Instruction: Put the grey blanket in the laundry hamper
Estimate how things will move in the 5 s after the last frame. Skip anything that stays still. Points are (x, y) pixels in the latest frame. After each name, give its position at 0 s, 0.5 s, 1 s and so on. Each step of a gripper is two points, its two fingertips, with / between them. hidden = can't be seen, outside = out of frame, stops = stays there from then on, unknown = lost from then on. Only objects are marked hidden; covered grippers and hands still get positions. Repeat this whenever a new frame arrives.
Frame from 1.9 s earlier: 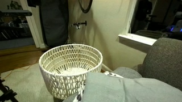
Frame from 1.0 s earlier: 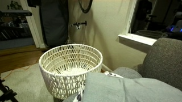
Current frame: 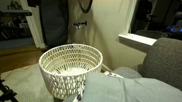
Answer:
gripper: (36, 7)/(32, 7) (36, 7)/(32, 7) (37, 7)/(32, 7) (40, 12)/(35, 11) (48, 22)/(43, 19) (58, 34)/(54, 31) (62, 46)/(59, 41) (63, 53)/(60, 47) (67, 55)/(63, 50) (67, 57)/(64, 51) (73, 67)/(69, 60)

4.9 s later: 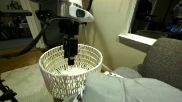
gripper: (71, 65)/(67, 58) (80, 69)/(75, 62) (86, 71)/(81, 64) (89, 74)/(83, 66) (88, 76)/(83, 68) (88, 79)/(83, 71) (91, 81)/(86, 72) (92, 82)/(86, 73) (90, 83)/(87, 77) (88, 82)/(88, 80) (91, 82)/(88, 77)

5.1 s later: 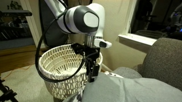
grey blanket: (129, 91) (129, 91) (129, 91) (129, 91) (129, 91) (128, 90) (125, 88) (120, 85) (115, 80) (112, 75) (111, 70)
gripper: (92, 82)/(88, 76) (95, 80)/(90, 72) (95, 82)/(90, 74) (97, 84)/(90, 77) (98, 85)/(93, 80) (97, 83)/(96, 81) (100, 72)/(100, 72) (99, 62)/(99, 62) (97, 49)/(97, 49) (97, 38)/(97, 38) (96, 30)/(95, 30)

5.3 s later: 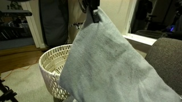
grey blanket: (110, 68) (105, 60) (98, 55) (94, 51) (87, 49) (80, 45) (73, 40) (68, 36) (63, 32) (58, 29) (57, 30)
gripper: (96, 23)/(96, 23) (94, 8)/(94, 9) (94, 2)/(93, 2) outside outside outside outside outside outside outside outside

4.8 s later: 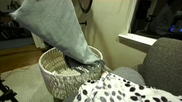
grey blanket: (56, 28) (58, 32) (60, 35) (62, 36) (63, 38) (63, 39) (63, 42) (65, 44) (67, 46) (69, 57) (69, 74)
gripper: outside outside outside outside outside outside (64, 6)/(63, 6) (67, 10)/(66, 10) (68, 13)/(67, 13) (71, 16)/(68, 16) (75, 15)/(66, 15)

